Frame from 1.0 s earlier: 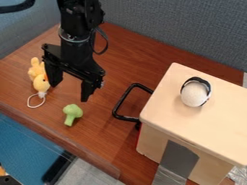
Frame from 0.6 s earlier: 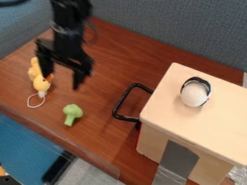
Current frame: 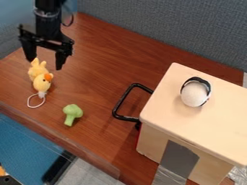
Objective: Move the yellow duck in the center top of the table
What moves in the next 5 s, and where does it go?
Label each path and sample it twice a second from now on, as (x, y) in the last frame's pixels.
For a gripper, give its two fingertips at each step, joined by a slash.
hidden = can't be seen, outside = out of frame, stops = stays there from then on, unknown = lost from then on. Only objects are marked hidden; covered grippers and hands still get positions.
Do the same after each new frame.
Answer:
yellow plush duck: (40, 77) (39, 77) (38, 76) (64, 76) (80, 75) (80, 75) (80, 75) (79, 73) (83, 71) (100, 61) (129, 54)
black robot gripper: (31, 61)/(58, 70) (26, 72)/(52, 81) (30, 76)/(46, 81) (80, 64)/(89, 67) (115, 61)/(120, 63) (117, 69)/(129, 74) (89, 67)/(111, 74) (71, 70)/(96, 79) (73, 68)/(93, 76) (96, 59)/(109, 63) (125, 51)/(136, 55)

